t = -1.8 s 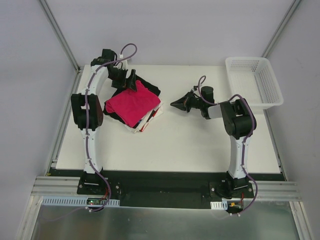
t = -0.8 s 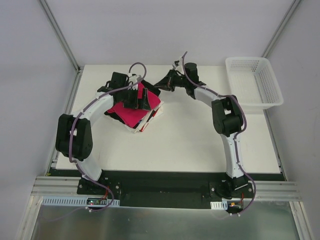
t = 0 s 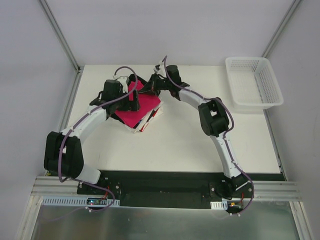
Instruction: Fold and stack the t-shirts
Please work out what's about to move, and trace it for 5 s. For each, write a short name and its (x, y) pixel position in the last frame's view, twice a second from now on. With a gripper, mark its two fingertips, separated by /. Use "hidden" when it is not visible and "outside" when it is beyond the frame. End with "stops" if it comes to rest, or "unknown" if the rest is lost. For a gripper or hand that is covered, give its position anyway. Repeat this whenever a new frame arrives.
folded red t-shirt: (133, 104) (133, 104) (133, 104) (133, 104) (133, 104) (133, 103) (132, 103) (132, 103) (133, 104) (135, 105) (153, 116)
folded black t-shirt: (133, 101) (133, 101) (133, 101) (133, 101) (133, 101) (132, 101) (132, 101) (131, 101) (132, 102) (133, 102) (153, 111)
folded white printed t-shirt: (137, 109) (137, 109) (137, 109) (137, 109) (137, 109) (137, 109) (136, 109) (135, 109) (136, 110) (136, 110) (154, 121)
robot's left gripper: (124, 106)/(139, 106) (118, 113)/(133, 110) (119, 114)/(134, 110) (118, 111)/(134, 107) (115, 75)/(132, 73) (113, 76)/(129, 73) (114, 78)/(129, 75) (112, 78)/(127, 75) (112, 80)/(127, 76) (113, 83)/(127, 79) (114, 83)/(128, 79)
robot's right gripper: (138, 93)/(138, 93) (134, 101)/(134, 101) (140, 96)/(141, 99) (182, 87)/(184, 93) (169, 103)/(173, 109) (163, 102)/(167, 109) (154, 100)/(159, 106) (149, 101)/(152, 105) (150, 103)/(150, 103) (156, 107)/(156, 107) (182, 122)/(182, 123)

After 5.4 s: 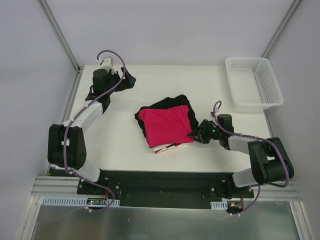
robot's left gripper: (120, 81)/(134, 78) (136, 84)/(150, 85) (148, 93)/(160, 96) (151, 96)/(163, 99) (152, 100)/(163, 103) (151, 101)/(162, 105) (151, 102)/(162, 106) (150, 105)/(162, 108) stops
robot's right gripper: (188, 135)/(190, 137) (200, 124)/(206, 128) (185, 111)/(190, 114) (184, 105)/(188, 108) (182, 107)/(187, 111) (179, 108)/(183, 112) (177, 113)/(182, 117) (177, 116)/(178, 117) (176, 114)/(177, 114) (174, 106)/(175, 107) (175, 107)/(178, 110)

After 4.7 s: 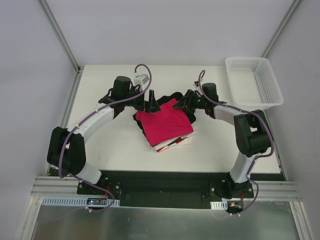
robot's right gripper: (173, 107)/(175, 109) (183, 109)/(187, 112) (189, 117)/(193, 120) (191, 119)/(195, 121) (190, 123)/(193, 126) (184, 125)/(188, 128) (181, 122)/(184, 125) (178, 129)/(181, 132) (174, 131)/(178, 133) (178, 122)/(181, 125) (177, 118)/(181, 121)

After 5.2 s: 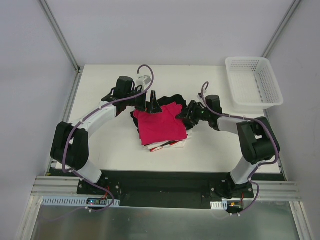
robot's left gripper: (151, 107)/(162, 110) (151, 108)/(162, 111) (152, 108)/(162, 111) (152, 109)/(163, 112) (152, 109)/(163, 112) (152, 108)/(163, 111) (152, 108)/(163, 111) (146, 99)/(159, 103) (145, 102)/(158, 106) (152, 114)/(164, 117) (147, 119)/(159, 121)
robot's right gripper: (176, 117)/(179, 120) (169, 114)/(172, 117) (171, 109)/(174, 113) (169, 110)/(173, 113) (170, 113)/(170, 114) (168, 106)/(168, 106) (167, 105)/(168, 106) (178, 101)/(179, 102) (172, 98)/(172, 98) (165, 112)/(165, 112) (165, 110)/(166, 111)

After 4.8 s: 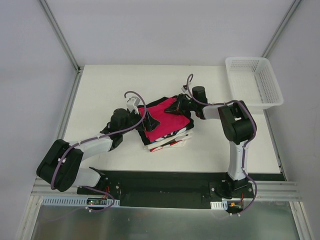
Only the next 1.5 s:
robot's left gripper: (147, 119)/(159, 122) (145, 101)/(158, 106) (123, 103)/(141, 107) (96, 103)/(117, 103)
robot's right gripper: (165, 111)/(165, 111) (177, 91)/(184, 95) (189, 105)/(203, 106) (208, 96)/(227, 96)

